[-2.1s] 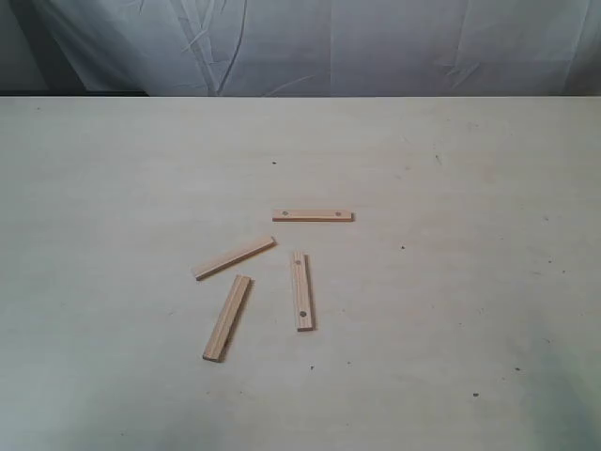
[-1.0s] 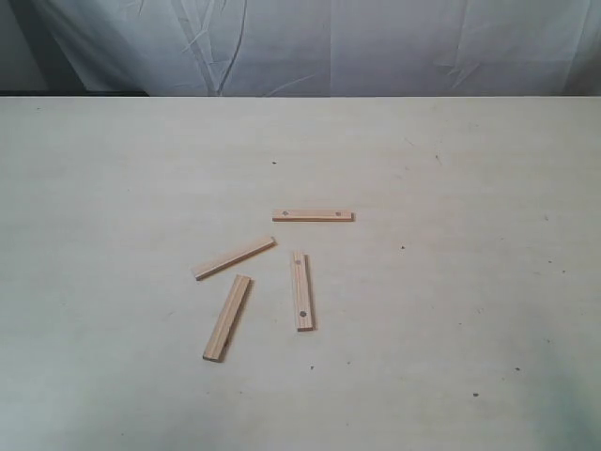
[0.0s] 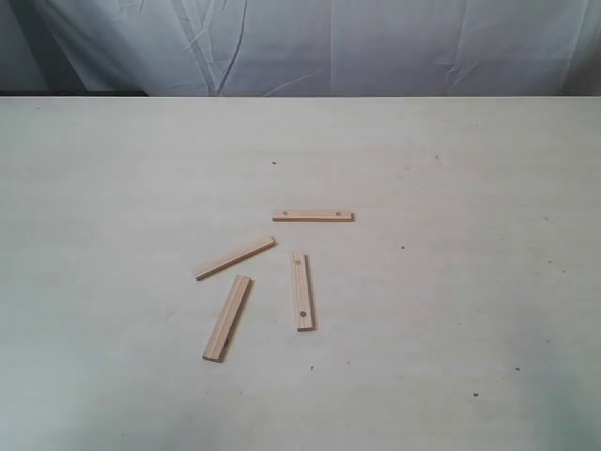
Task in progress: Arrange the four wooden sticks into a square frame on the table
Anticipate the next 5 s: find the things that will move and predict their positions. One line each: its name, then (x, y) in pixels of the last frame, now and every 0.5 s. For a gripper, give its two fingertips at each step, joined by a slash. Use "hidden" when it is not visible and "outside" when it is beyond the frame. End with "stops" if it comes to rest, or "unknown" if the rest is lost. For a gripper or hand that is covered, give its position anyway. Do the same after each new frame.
wooden stick with two dots: (302, 291) (302, 291) (302, 291) (302, 291) (302, 291) (302, 291) (302, 291) (302, 291) (302, 291) (302, 291) (302, 305)
robot's right gripper: outside outside outside outside (513, 239)/(514, 239) (324, 251)/(324, 251) (298, 273)/(325, 267) (278, 280)/(305, 277) (245, 281)/(272, 278) (268, 242)/(293, 239) (276, 255)/(301, 251)

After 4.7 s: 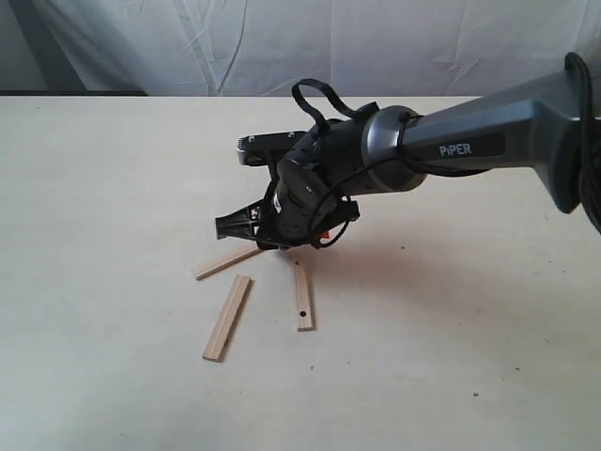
wooden stick with two dots: (302, 291) (301, 315) (303, 328) (303, 328) (308, 335) (313, 343) stops
plain wooden stick: (227, 318) (227, 318) (227, 318) (227, 318) (227, 318) (227, 318) (226, 318) (238, 314) (258, 309) stops
robot's right gripper: (266, 242)/(290, 238) (285, 272)/(310, 266) (324, 311)/(348, 299) (284, 282)/(309, 272) (292, 334)/(316, 320) (228, 280)/(256, 275) (213, 311)/(242, 311) (220, 310)/(246, 310) (286, 258)/(291, 257) (313, 233)/(317, 233) (229, 281)/(266, 274)

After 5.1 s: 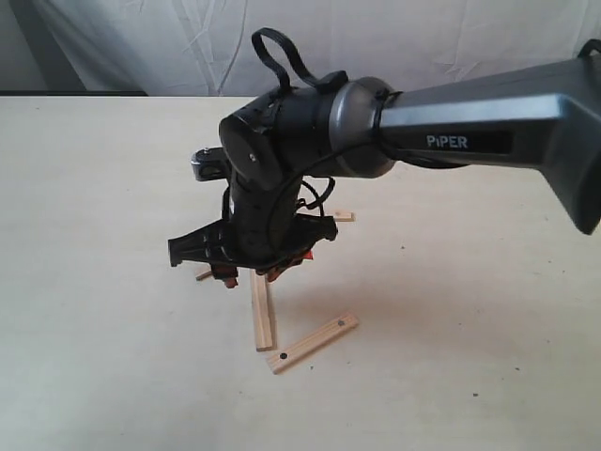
plain wooden stick: (260, 308) (274, 305) (288, 283) (301, 260) (315, 237) (319, 222) (339, 219) (351, 217) (350, 216) (349, 215) (348, 207)
plain wooden stick: (235, 257) hidden hidden hidden (235, 257) (235, 257) (235, 257) (235, 257) (235, 257) (240, 250) (263, 223)
robot's left gripper: outside outside outside outside outside outside (39, 147)/(39, 147) (208, 226)/(224, 248) (210, 251)/(225, 273) (214, 262)/(222, 273) (242, 225)/(255, 230)
robot's right gripper: (229, 281)/(270, 274) (262, 312)/(280, 307) (308, 224)/(326, 224) (318, 224)/(336, 224) (303, 239)/(321, 237) (307, 225)/(325, 223) (329, 221)/(347, 219) (340, 220)/(358, 218) (337, 218)/(355, 217) (337, 218)/(354, 217) (337, 206)/(354, 205)

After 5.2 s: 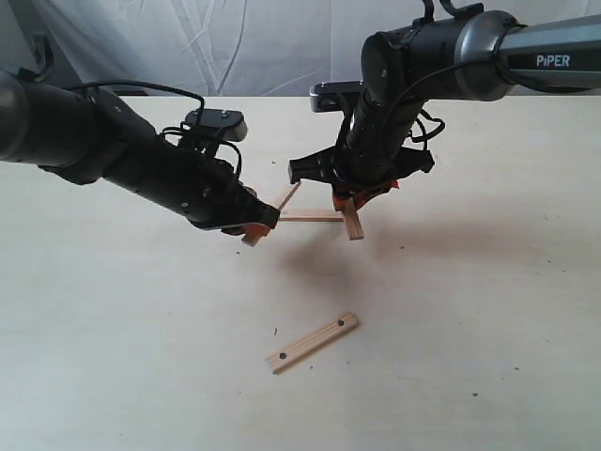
wooden stick with two dots: (313, 215) (313, 215) (317, 217) (318, 219) (318, 218) (317, 216) (309, 206) (302, 198) stops
plain wooden stick: (347, 205) (346, 211) (347, 225) (338, 238) (335, 242) (337, 240) (333, 231) (328, 223) (323, 222) (318, 222) (314, 222)
plain wooden stick: (271, 214) (271, 216) (273, 232) (273, 236) (272, 235) (272, 234) (268, 228) (263, 222) (261, 221) stops
robot's left gripper: (258, 224)/(272, 228) (259, 228)/(274, 230) (260, 249)/(275, 250) (259, 246)/(274, 247) (260, 246)/(274, 247) (259, 245)/(274, 246) (258, 243)/(273, 244) (249, 226)/(263, 227) (245, 230)/(260, 232) stops
robot's right gripper: (337, 206)/(355, 204) (335, 208)/(352, 206) (337, 226)/(353, 224) (327, 238)/(343, 238) (324, 242)/(341, 244) (320, 244)/(348, 248) (344, 195)/(373, 199) (343, 202)/(370, 205) (342, 212)/(370, 215) (340, 230)/(368, 231) (322, 237)/(349, 239)

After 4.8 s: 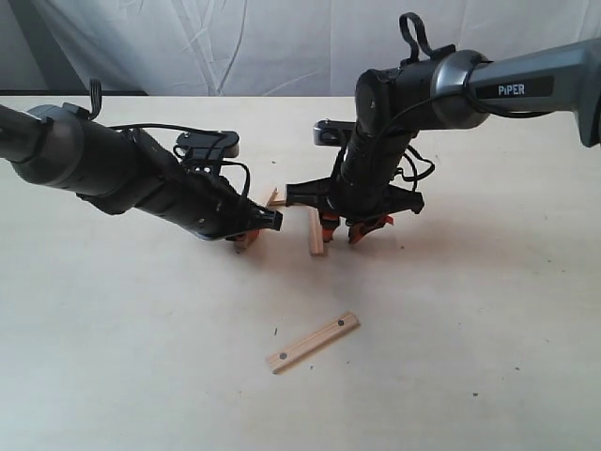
robot's left gripper: (244, 230)/(261, 232) (244, 230)/(261, 232) (239, 229)/(269, 232) (213, 191)/(231, 193) (221, 210)/(222, 210) (226, 234)/(226, 234) (229, 237)/(229, 237) (228, 233)/(228, 233) (239, 243)/(239, 243) stops
robot's right gripper: (324, 237)/(352, 238) (319, 237)/(347, 240) (321, 230)/(349, 232) (335, 207)/(362, 211) (315, 227)/(343, 229) (314, 230)/(341, 233) (315, 235)/(342, 238) (315, 235)/(342, 238) (314, 234)/(341, 236) (314, 234)/(341, 236) (336, 172)/(363, 176)

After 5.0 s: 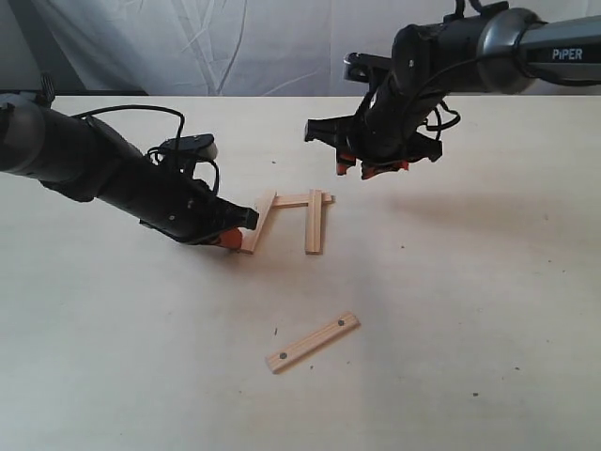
robot's left gripper: (243, 243)/(243, 243) (241, 238)/(242, 238) (241, 238)/(241, 238) (241, 240)/(241, 240) (249, 245)/(249, 245) (252, 238)/(253, 238) (254, 238)/(254, 237) (266, 243)/(266, 243) (241, 226)/(241, 225) (217, 206)/(217, 206) (172, 226)/(173, 226)
robot's right gripper: (336, 172)/(363, 176) (317, 166)/(342, 170) (297, 181)/(322, 181) (300, 195)/(325, 195) (297, 198)/(322, 197) (297, 199)/(322, 199) (298, 201)/(323, 201) (298, 201)/(323, 201) (298, 174)/(324, 174) (323, 188)/(349, 182) (309, 306)/(318, 283)

